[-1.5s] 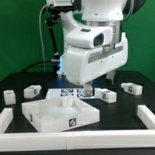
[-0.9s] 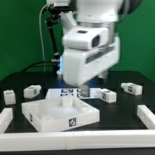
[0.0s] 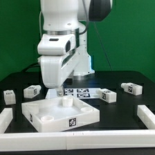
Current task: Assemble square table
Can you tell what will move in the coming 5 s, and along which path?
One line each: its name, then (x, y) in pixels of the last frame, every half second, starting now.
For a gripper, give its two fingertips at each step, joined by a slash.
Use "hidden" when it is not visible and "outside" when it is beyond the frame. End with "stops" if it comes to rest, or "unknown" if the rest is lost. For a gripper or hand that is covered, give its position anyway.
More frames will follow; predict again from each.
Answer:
white square tabletop: (61, 114) (61, 114) (61, 114) (61, 114) (56, 113) (62, 114) (87, 119) (91, 120) (108, 121) (116, 122) (116, 122)
gripper: (60, 95)/(66, 85) (48, 96)/(51, 87) (42, 104)/(39, 97) (43, 108)/(40, 102) (41, 105)/(41, 104) (42, 105)/(41, 104) (81, 109)/(80, 108) (83, 110)/(83, 109) (98, 112)/(97, 111) (104, 113)/(103, 112) (104, 116)/(102, 109)

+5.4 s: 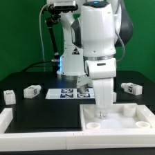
gripper: (104, 117)/(102, 108) (104, 116)/(103, 107) (123, 91)/(128, 85) (126, 89)/(137, 84) (148, 81)/outside (144, 81)/outside (134, 86)/(148, 82) (133, 88)/(146, 84) (135, 87)/(148, 83) (133, 87)/(145, 82) (131, 90)/(144, 86)

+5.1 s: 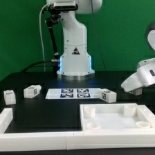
white table leg: (132, 89) (132, 89) (132, 89) (126, 71) (122, 62) (119, 58) (112, 59) (123, 62) (127, 68) (129, 76) (146, 82)
gripper: (130, 91)/(143, 87) (133, 90)/(140, 88) (134, 90)/(139, 88) (130, 75)/(136, 73) (123, 61)/(129, 60) (116, 58)/(123, 56) (110, 58)/(118, 56) (120, 58)/(129, 56) (119, 58)/(130, 57) (121, 67)/(131, 66) (150, 76)/outside

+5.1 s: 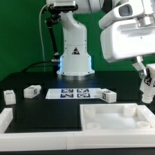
white table leg: (150, 83) (126, 86) (132, 91) (144, 98) (145, 104) (144, 109) (144, 111) stops
gripper: (147, 77)/outside (120, 79)/(130, 78) (127, 85)/(137, 83) (139, 93)/(148, 90) (139, 98)/(149, 95) (138, 103)/(149, 99) (138, 104)/(148, 101) (132, 106)/(153, 99) (131, 106)/(154, 99) (133, 95)/outside (137, 96)/outside

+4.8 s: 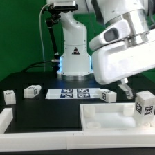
gripper: (136, 96)/outside (133, 95)/outside (136, 96)/outside (141, 101)/outside (135, 107)/outside (139, 105)/(151, 101) (137, 103)/(151, 102) (146, 102)/outside (142, 102)/outside (135, 104)/outside (131, 104)/outside

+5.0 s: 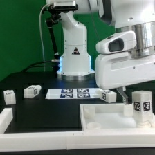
gripper: (131, 104)/outside (138, 102)/(151, 100) (139, 102)/(152, 102) (142, 102)/(150, 104) (137, 102)/outside (132, 104)/outside (133, 103)/outside (137, 103)/(151, 102) (143, 101)/(152, 103) (146, 101)/(154, 105) (138, 101)/outside

